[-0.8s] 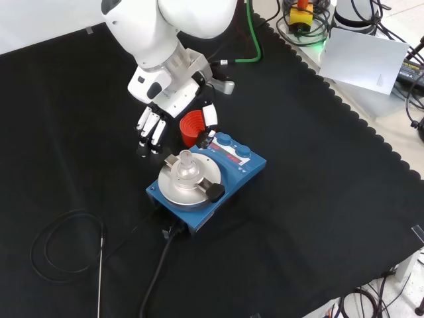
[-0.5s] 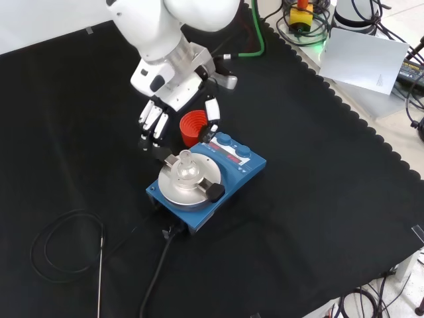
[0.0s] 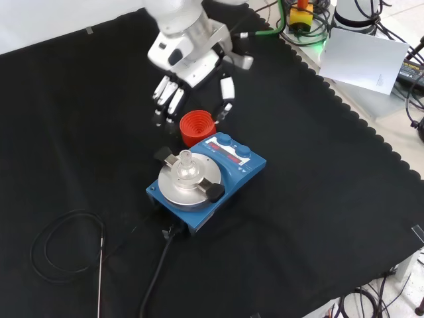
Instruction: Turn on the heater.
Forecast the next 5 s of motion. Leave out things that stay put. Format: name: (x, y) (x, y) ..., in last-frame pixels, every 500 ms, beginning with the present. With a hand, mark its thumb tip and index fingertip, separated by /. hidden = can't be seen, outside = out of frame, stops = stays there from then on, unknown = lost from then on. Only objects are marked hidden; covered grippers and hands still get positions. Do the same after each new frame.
white and black five-fingered robot hand: (217, 120)/(172, 129) (238, 103)/(196, 109) (252, 93)/(212, 100) (257, 89)/(228, 99) (265, 94)/(233, 109) (273, 102)/(241, 120) (274, 111)/(245, 131) (273, 118)/(245, 139) (272, 121)/(243, 142) (272, 122)/(243, 144) (273, 124)/(244, 147)

